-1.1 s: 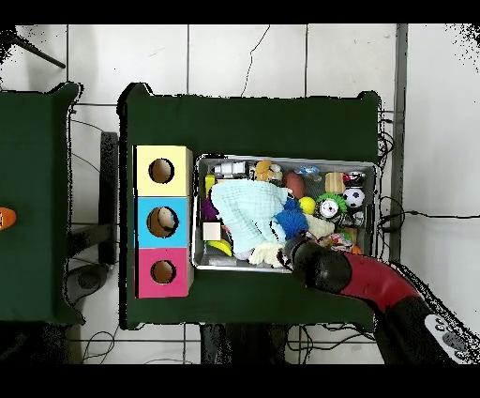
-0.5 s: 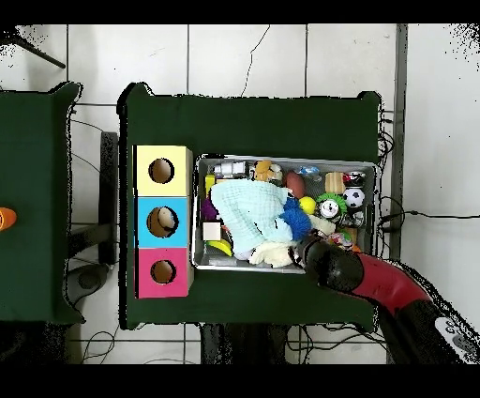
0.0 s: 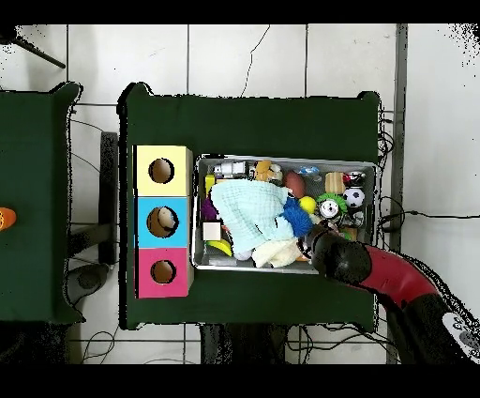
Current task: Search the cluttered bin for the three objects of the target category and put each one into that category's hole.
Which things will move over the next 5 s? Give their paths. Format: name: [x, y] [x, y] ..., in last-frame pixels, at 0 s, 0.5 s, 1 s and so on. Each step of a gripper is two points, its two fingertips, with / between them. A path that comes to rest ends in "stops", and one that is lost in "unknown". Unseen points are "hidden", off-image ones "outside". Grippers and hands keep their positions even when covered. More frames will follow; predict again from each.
gripper: [306, 235]/[316, 226] [314, 233]/[325, 223] [344, 251]/[357, 243] [345, 274]/[359, 266] [327, 262]/[340, 253] [303, 246]/[315, 237] [314, 224]/[327, 215] [326, 203]/[338, 194] [323, 188]/[336, 179] [321, 186]/[333, 177] [322, 183]/[335, 174]

